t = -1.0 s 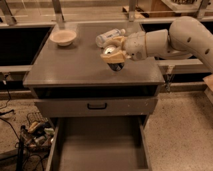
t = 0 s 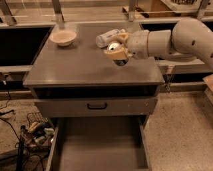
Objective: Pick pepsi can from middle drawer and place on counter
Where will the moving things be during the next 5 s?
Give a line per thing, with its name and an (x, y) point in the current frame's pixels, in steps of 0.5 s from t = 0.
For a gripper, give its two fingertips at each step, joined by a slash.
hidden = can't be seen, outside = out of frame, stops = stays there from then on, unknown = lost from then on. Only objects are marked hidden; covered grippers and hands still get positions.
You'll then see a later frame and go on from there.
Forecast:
blue pepsi can: (118, 53) (120, 50) (118, 53) (119, 52) (119, 54) (119, 56) (118, 58) (117, 59) stops
robot gripper: (104, 51)/(107, 40) (106, 48)/(109, 37) (104, 51)/(108, 40) (104, 51)/(108, 40) (105, 54)/(109, 42) (104, 58)/(109, 45) (103, 60)/(107, 47) (102, 61)/(106, 48) (101, 63)/(105, 49) (100, 65)/(103, 54) (99, 65)/(100, 60)

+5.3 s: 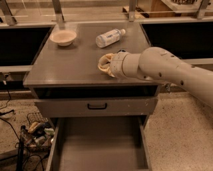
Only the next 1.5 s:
blue pepsi can: (118, 59) (118, 59) (117, 61) (116, 63)
robot gripper: (98, 66)/(99, 62) (98, 66)/(99, 62) (97, 72)/(102, 57) (97, 78)/(105, 52)

